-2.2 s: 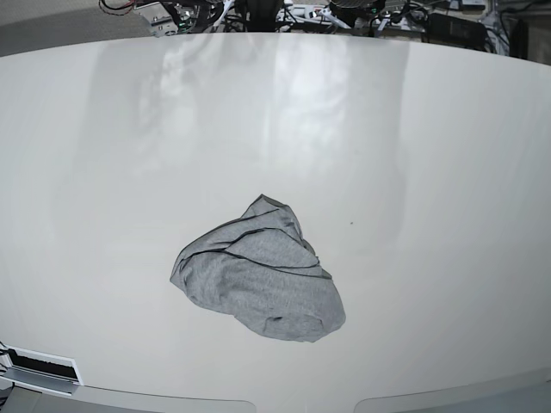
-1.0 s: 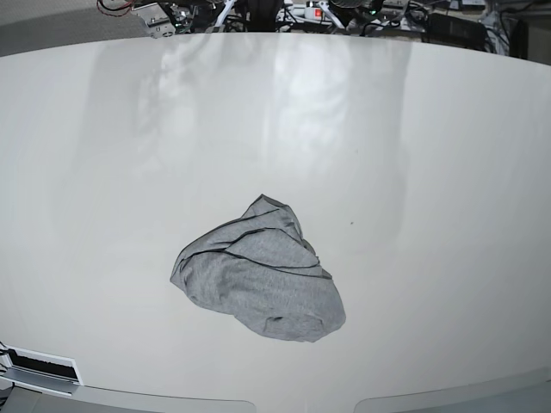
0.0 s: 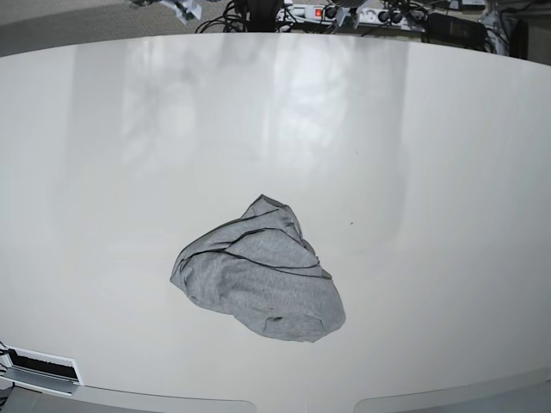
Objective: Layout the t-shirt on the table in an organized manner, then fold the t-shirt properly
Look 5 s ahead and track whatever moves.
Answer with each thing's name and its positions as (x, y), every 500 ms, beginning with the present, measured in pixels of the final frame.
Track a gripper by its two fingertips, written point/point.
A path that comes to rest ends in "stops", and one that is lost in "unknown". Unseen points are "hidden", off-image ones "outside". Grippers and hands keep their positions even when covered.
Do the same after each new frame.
robot's left gripper: outside outside outside outside (442, 1)/(442, 1) (464, 75)/(464, 75) (478, 144)/(477, 144) (466, 157)/(465, 157) (451, 182)/(451, 182) (466, 193)/(466, 193) (466, 193)/(466, 193)
robot's right gripper: outside outside outside outside outside (111, 42)/(110, 42) (153, 154)/(152, 155) (179, 221)/(177, 222) (235, 234)/(208, 243) (238, 242)/(212, 242) (236, 256)/(233, 256)

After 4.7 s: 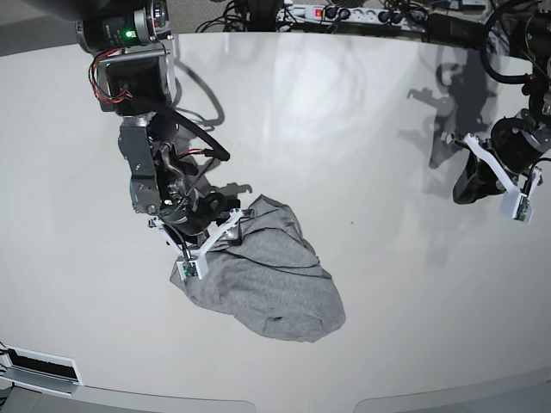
grey t-shirt: (263, 275) (271, 284) (252, 272) (232, 260) (211, 254) (202, 244) (202, 244) (235, 208) (267, 173) (280, 159) (289, 182)
robot's left gripper: (467, 193)/(466, 193) (469, 190)/(469, 189) (477, 189)/(476, 189) (476, 190)/(476, 189) (471, 187)/(470, 187) (436, 178)/(436, 178) (432, 183)/(413, 169) (432, 181)/(413, 167) (435, 180)/(417, 165) (393, 151)/(377, 127) (386, 187)/(383, 183)
robot's right gripper: (241, 247)/(214, 249) (241, 294)/(238, 294) (232, 321)/(229, 323) (138, 284)/(135, 286) (99, 246)/(96, 248) (97, 212)/(76, 221) (183, 252)/(182, 253) (217, 274)/(216, 274) (302, 171)/(301, 172) (323, 187)/(302, 210) (277, 212)/(253, 231)

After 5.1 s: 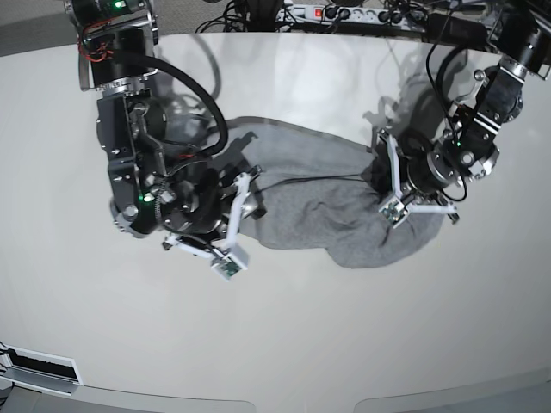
grey t-shirt: (291, 188) (280, 196) (309, 206) (337, 215) (334, 204) (331, 204) (337, 206) (338, 205) (334, 202) (302, 184) (282, 176)
robot's left gripper: (400, 199)/(397, 196) (392, 262)/(389, 258) (378, 217)/(376, 212) (462, 295)/(459, 294) (465, 259)/(447, 251) (459, 254)/(458, 254) (437, 250)/(437, 250) (432, 231)/(431, 230) (378, 181)/(378, 180) (304, 185)/(304, 184) (256, 140)/(255, 139)
robot's right gripper: (267, 215)/(243, 232) (243, 182)/(223, 201) (249, 151)/(229, 170) (250, 148)/(231, 167) (241, 157)/(219, 174) (228, 180)/(204, 195) (264, 184)/(261, 187) (253, 158)/(245, 167) (226, 272)/(224, 273) (277, 271)/(273, 275) (268, 280)/(256, 290)

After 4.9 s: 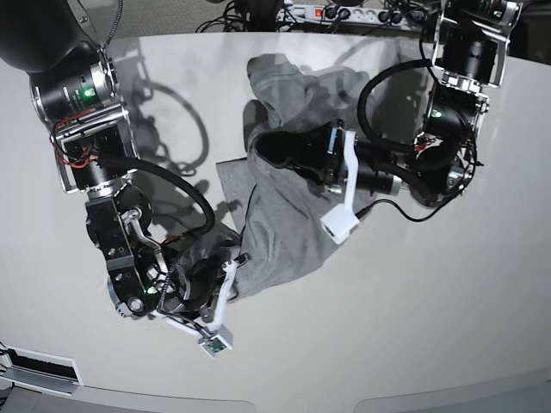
grey t-shirt: (288, 181) (254, 155) (258, 157) (263, 162) (264, 163) (250, 173) (241, 179) (241, 179) (169, 167) (121, 160) (121, 161)
robot's left gripper: (269, 148)/(269, 148) (245, 191)/(235, 167) (294, 252)/(294, 252) (367, 272)/(367, 271) (310, 263)/(310, 263) (311, 202)/(311, 202) (312, 163)/(312, 163) (336, 255)/(336, 255) (345, 255)/(345, 254) (347, 250)/(347, 250) (377, 241)/(377, 241)
robot's right gripper: (247, 289)/(233, 298) (279, 266)/(253, 289) (279, 266)/(278, 267) (297, 214)/(296, 215) (271, 119)/(271, 120) (237, 118)/(236, 120) (135, 232)/(134, 233) (225, 189)/(224, 190) (144, 160)/(143, 161) (80, 223)/(79, 224) (141, 258)/(140, 258)

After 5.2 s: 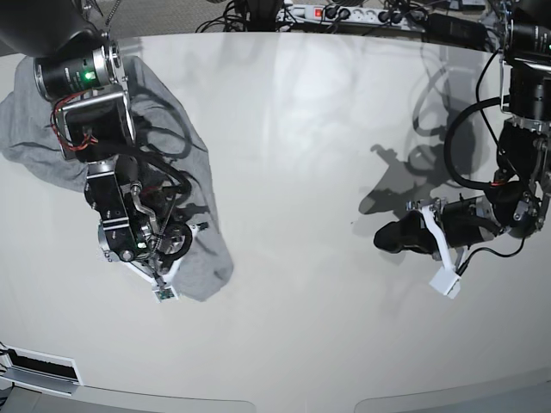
grey t-shirt: (121, 162) (194, 168) (195, 168) stops
robot's left gripper: (387, 239)/(387, 239) (374, 240)/(373, 239) (354, 226)/(353, 226) (307, 217)/(307, 216) (327, 218)/(327, 218) (329, 215)/(329, 215) (326, 217)/(326, 217) (255, 194)/(255, 194) (192, 124)/(192, 124) (184, 122)/(167, 102) (183, 112)/(183, 112)
robot's right gripper: (180, 247)/(179, 247) (337, 237)/(336, 237) (235, 267)/(234, 268) (142, 180)/(141, 181) (139, 128)/(117, 147) (126, 117)/(98, 139) (89, 164)/(87, 165) (52, 229)/(50, 230) stops

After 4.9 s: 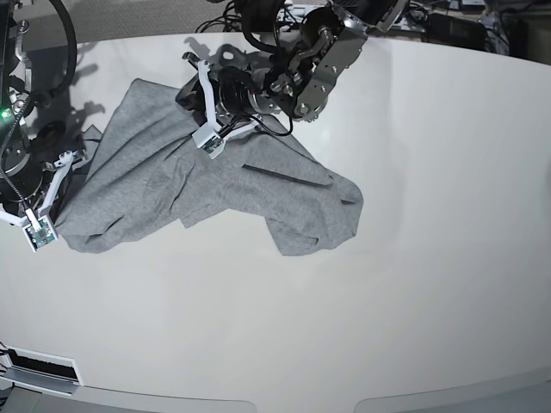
robot's left gripper: (187, 106)/(187, 106) (162, 144)/(162, 144) (195, 124)/(175, 104) (200, 127)/(200, 127) (177, 162)/(176, 162) (194, 143)/(174, 120) (198, 129)/(197, 128) (184, 169)/(184, 168) (182, 170)/(182, 170) (208, 119)/(188, 94) (210, 131)/(209, 130)

